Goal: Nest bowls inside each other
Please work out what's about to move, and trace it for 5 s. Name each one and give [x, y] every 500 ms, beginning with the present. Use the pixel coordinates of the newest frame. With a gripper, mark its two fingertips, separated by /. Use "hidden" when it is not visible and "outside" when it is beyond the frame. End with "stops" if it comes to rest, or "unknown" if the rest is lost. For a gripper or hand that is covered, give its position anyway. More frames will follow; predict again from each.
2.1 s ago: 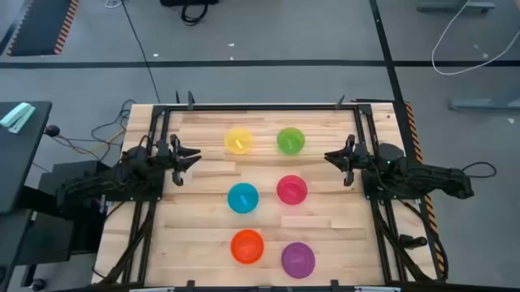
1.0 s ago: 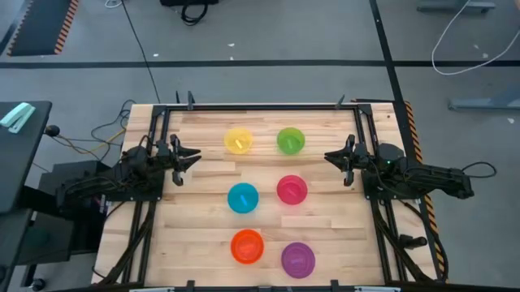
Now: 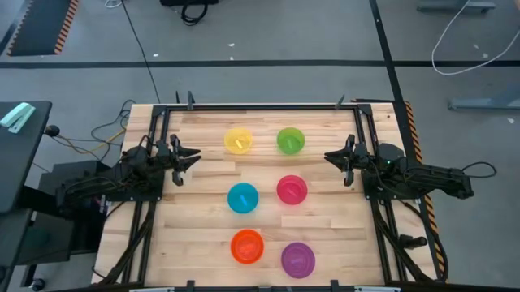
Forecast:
robot's left gripper: [201, 151]/[201, 156] [201, 151]/[201, 156] [201, 151]/[201, 156] [201, 151]/[201, 156] [201, 151]/[201, 156] [200, 150]/[201, 155] [202, 156]/[201, 161] [205, 168]/[204, 173] [212, 176]/[211, 181] [219, 187]/[218, 192] [219, 192]/[217, 198]
robot's right gripper: [324, 157]/[324, 154] [324, 157]/[324, 154] [324, 157]/[324, 154] [324, 157]/[324, 154] [324, 157]/[324, 154] [324, 157]/[324, 154] [327, 161]/[326, 158] [319, 181]/[318, 179] [315, 195]/[315, 192] [312, 230]/[312, 227] [308, 242]/[309, 239]

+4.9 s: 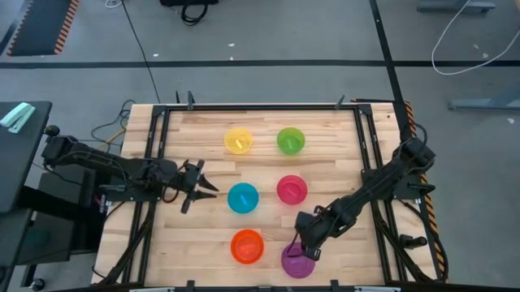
purple bowl: [298, 260] [298, 260] [299, 259] [299, 252] [298, 242] [297, 231] [293, 209] [293, 187] [295, 186] [294, 189] [293, 190]
robot's left gripper: [219, 191]/[217, 197] [218, 194]/[216, 199] [218, 194]/[216, 199] [218, 194]/[216, 199] [218, 193]/[216, 199] [219, 195]/[217, 201] [222, 205]/[221, 210] [222, 224]/[220, 229] [227, 226]/[226, 231] [230, 226]/[229, 232] [234, 229]/[233, 235]
robot's right gripper: [307, 241]/[308, 238] [306, 243]/[307, 240] [306, 247]/[308, 244] [306, 244]/[307, 241] [302, 233]/[302, 233] [301, 220]/[301, 219] [296, 195]/[296, 195] [297, 170]/[297, 170] [300, 176]/[300, 175] [298, 180]/[298, 178] [296, 180]/[298, 174]

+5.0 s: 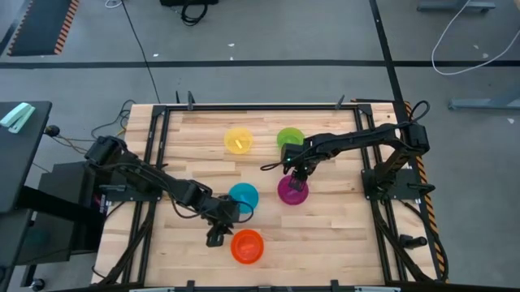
orange bowl: [247, 246] [256, 250] [262, 253] [264, 254] [264, 254] [264, 254] [266, 255] [267, 257] stops
robot's left gripper: [234, 229]/[233, 235] [236, 232]/[235, 238] [241, 231]/[240, 237] [244, 220]/[243, 225] [250, 234]/[249, 239] [252, 240]/[251, 245] [253, 238]/[252, 244] [260, 241]/[259, 246] [261, 236]/[260, 241] [265, 239]/[264, 245] [264, 242]/[263, 248]
robot's right gripper: [296, 180]/[298, 174] [297, 178]/[300, 173] [298, 175]/[301, 169] [300, 180]/[302, 174] [302, 182]/[305, 176] [306, 180]/[308, 174] [306, 178]/[309, 172] [306, 178]/[308, 172] [306, 178]/[308, 172] [307, 178]/[309, 172] [307, 169]/[310, 164]

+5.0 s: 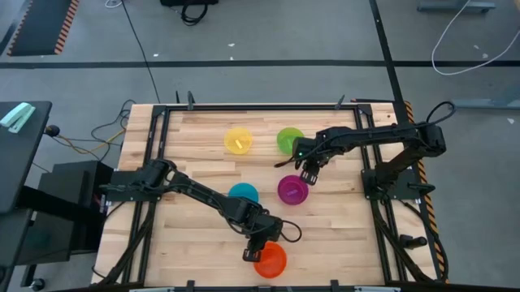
orange bowl: [270, 260] [270, 258] [258, 252] [252, 238] [251, 212] [251, 195] [252, 186] [251, 188] [251, 193] [249, 185] [244, 177]
robot's left gripper: [264, 242]/[263, 248] [265, 242]/[263, 247] [264, 237]/[264, 237] [256, 223]/[256, 223] [253, 194]/[253, 194] [253, 177]/[253, 177] [253, 169]/[253, 169] [252, 169]/[252, 169] [257, 183]/[257, 183] [250, 167]/[250, 167] [247, 161]/[247, 161]

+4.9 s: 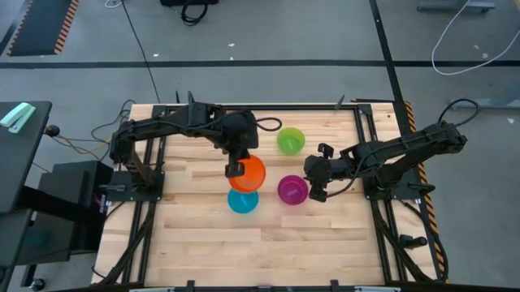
orange bowl: [246, 174] [236, 191] [237, 188] [238, 190] stops
robot's left gripper: [249, 157]/[249, 157] [238, 177]/[238, 177] [238, 176]/[238, 176] [238, 181]/[238, 181] [240, 180]/[240, 181] [240, 178]/[241, 181] [241, 171]/[242, 176] [238, 174]/[239, 180] stops

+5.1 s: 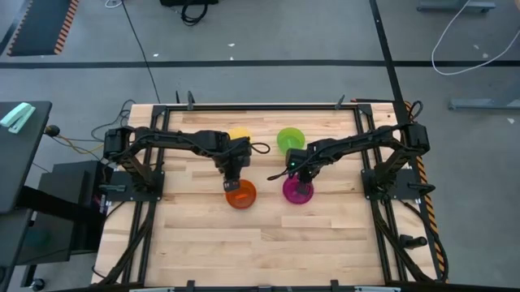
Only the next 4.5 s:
purple bowl: [298, 189] [298, 189] [290, 191] [287, 194] [290, 204] [290, 203] [285, 194] [274, 182] [266, 184] [264, 185]
pink bowl: [298, 190] [298, 190] [290, 192] [287, 195] [290, 205] [290, 204] [285, 195] [274, 183] [266, 184] [264, 185]
orange bowl: [240, 193] [240, 193] [240, 193] [241, 193] [244, 193] [257, 190] [263, 187] stops
blue bowl: [240, 195] [240, 195] [240, 195] [241, 195] [244, 194] [257, 192] [263, 189] stops
robot's left gripper: [237, 175]/[238, 181] [229, 171]/[230, 177] [220, 174]/[221, 179] [222, 193]/[224, 198] [224, 195]/[225, 200] [243, 193]/[244, 198] [242, 178]/[243, 183] [236, 147]/[238, 151] [229, 130]/[231, 134] [228, 127]/[230, 131]
robot's right gripper: [301, 179]/[301, 179] [301, 179]/[301, 179] [291, 180]/[291, 179] [286, 181]/[286, 181] [290, 190]/[290, 189] [289, 189]/[289, 189] [284, 178]/[284, 178] [273, 167]/[273, 167] [266, 173]/[266, 172] [265, 174]/[265, 174]

